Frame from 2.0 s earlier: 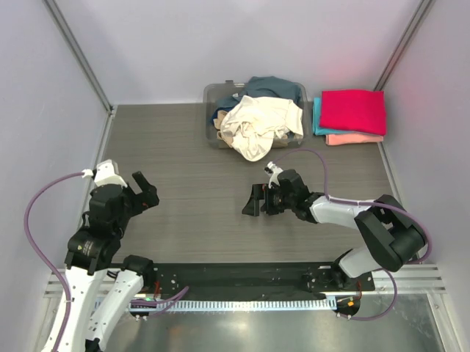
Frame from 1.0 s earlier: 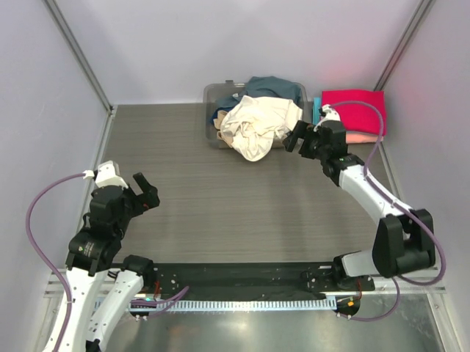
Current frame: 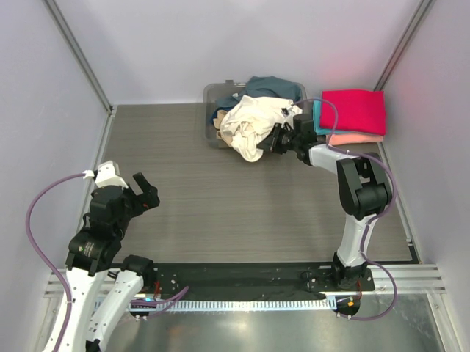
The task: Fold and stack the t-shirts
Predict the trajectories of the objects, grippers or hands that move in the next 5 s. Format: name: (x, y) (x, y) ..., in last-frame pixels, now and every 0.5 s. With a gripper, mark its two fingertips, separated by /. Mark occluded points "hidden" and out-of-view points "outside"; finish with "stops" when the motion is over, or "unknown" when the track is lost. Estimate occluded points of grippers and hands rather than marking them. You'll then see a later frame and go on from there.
cream t-shirt: (258, 123) (261, 121) (273, 145) (271, 181) (271, 181) (271, 181) (271, 181) (271, 181) (271, 181) (270, 183) (250, 199)
robot's left gripper: (128, 198)/(155, 188) (128, 198)/(155, 188) (128, 198)/(155, 188) (138, 195)/(165, 187) (180, 192)/(202, 184) (205, 179)/(221, 173) (199, 187)/(199, 187) (180, 205)/(199, 197) (206, 178)/(223, 171) (210, 186)/(211, 186) (175, 229)/(175, 229)
robot's right gripper: (258, 147)/(258, 147) (249, 84)/(249, 84) (301, 89)/(301, 89) (318, 178)/(340, 192) (302, 180)/(322, 193) (296, 186)/(315, 197) (295, 187)/(315, 198) (292, 187)/(311, 198) (292, 187)/(310, 197) (292, 191)/(311, 201) (295, 192)/(314, 203)

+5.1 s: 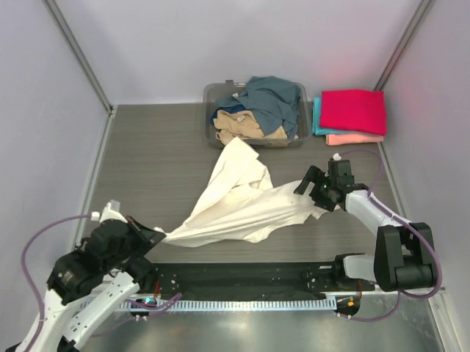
cream t-shirt: (245, 203) (230, 218) (230, 218) (230, 218) (230, 218) (240, 220) (251, 222) stops
clear plastic bin of clothes: (256, 115) (256, 115) (256, 115) (256, 115) (256, 115) (256, 115) (256, 115) (256, 115) (256, 115) (255, 115) (244, 112)
robot's left gripper: (163, 234)/(164, 234) (151, 241)/(161, 233) (137, 236)/(153, 226) (145, 243)/(163, 234) (151, 244)/(168, 235) (160, 245)/(176, 235) (161, 244)/(177, 234) (154, 238)/(172, 229) stops
robot's right gripper: (296, 191)/(315, 203) (266, 176)/(286, 180) (232, 170)/(250, 170) (234, 176)/(252, 175) (238, 183)/(256, 182) (255, 190)/(255, 190) (288, 198)/(303, 204) (288, 185)/(300, 189) (287, 186)/(299, 190) (280, 136)/(299, 145) (273, 136)/(289, 147)

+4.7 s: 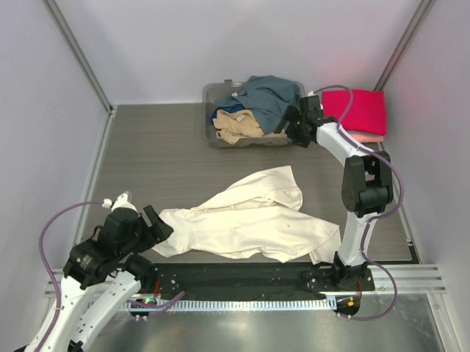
clear plastic bin of clothes: (255, 114) (234, 110) (213, 106) (178, 113) (177, 115) (177, 116) (148, 121) (140, 120) stops
robot's right gripper: (275, 133)/(292, 143) (276, 136)/(277, 137) (225, 136)/(226, 137) (147, 150)/(159, 156) (228, 103)/(241, 109) (233, 125)/(245, 132) (185, 136)/(197, 141) (198, 102)/(211, 109) (255, 90)/(276, 96) (278, 174)/(299, 176) (284, 190)/(297, 194)

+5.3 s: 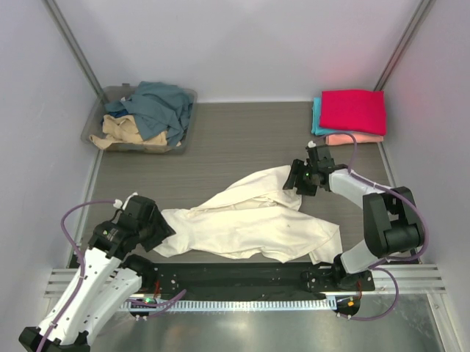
cream t-shirt: (253, 222) (253, 221) (253, 221) (253, 221) (253, 221) (253, 221) (258, 217) (264, 212) (264, 209) (264, 201) (246, 178)
robot's left gripper: (162, 241)/(174, 232) (162, 240)/(173, 232) (162, 240)/(174, 231) (163, 240)/(174, 231) (163, 240)/(174, 231) (163, 240)/(174, 231) (166, 239)/(177, 231) (167, 228)/(185, 217) (170, 199)/(181, 192) (177, 190)/(177, 190) (133, 115)/(133, 114)
robot's right gripper: (284, 188)/(296, 192) (287, 186)/(297, 190) (291, 183)/(295, 185) (294, 178)/(300, 180) (292, 180)/(301, 183) (296, 182)/(296, 182) (313, 150)/(313, 150) (331, 147)/(331, 147) (327, 147)/(328, 147) (322, 148)/(322, 148) (348, 112)/(348, 112)

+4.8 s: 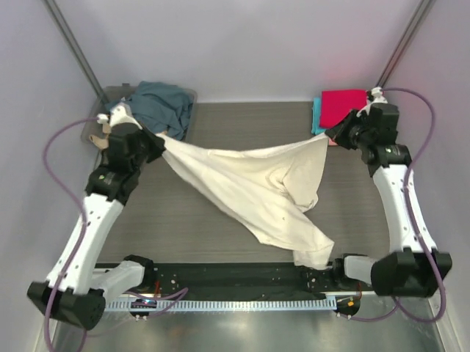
cream t-shirt: (264, 188) (217, 163) (251, 202) (250, 198) (260, 205) (261, 206) (261, 201) (262, 192) (263, 186) stops
robot's left gripper: (161, 140)/(161, 140) (84, 117)/(84, 117) (91, 96)/(91, 96) (201, 78)/(205, 78) (191, 114)/(211, 110) (201, 178)/(221, 176) (207, 172)/(226, 170) (198, 157)/(218, 154) (177, 197)/(200, 194) (191, 261)/(214, 261) (202, 266)/(223, 265)
robot's right gripper: (328, 132)/(328, 132) (401, 138)/(401, 138) (461, 144)/(461, 144) (354, 139)/(355, 140) (337, 132)/(359, 142) (317, 170)/(336, 181) (316, 165)/(334, 175) (314, 153)/(331, 163) (328, 145)/(348, 157) (325, 168)/(344, 181) (321, 176)/(339, 188)

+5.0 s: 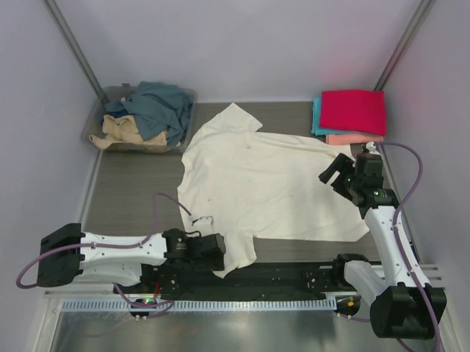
cream t-shirt: (263, 186) (263, 186) (263, 185) (263, 185) (263, 184) (262, 174) (263, 165) (262, 160) stops
robot's left gripper: (202, 266)/(223, 265) (220, 263)/(221, 263) (210, 232)/(210, 232) (208, 229)/(208, 229) (206, 227)/(206, 227) (199, 206)/(200, 206) (201, 173)/(201, 173) (198, 155)/(207, 153) (175, 188)/(196, 179) (182, 201)/(200, 189) (183, 198)/(200, 187)
robot's right gripper: (321, 176)/(339, 188) (323, 178)/(342, 190) (345, 209)/(358, 231) (343, 222)/(348, 235) (331, 231)/(331, 231) (336, 216)/(336, 216) (334, 192)/(334, 192) (326, 163)/(333, 167) (333, 173)/(352, 190) (348, 190)/(359, 207) (357, 196)/(362, 208)

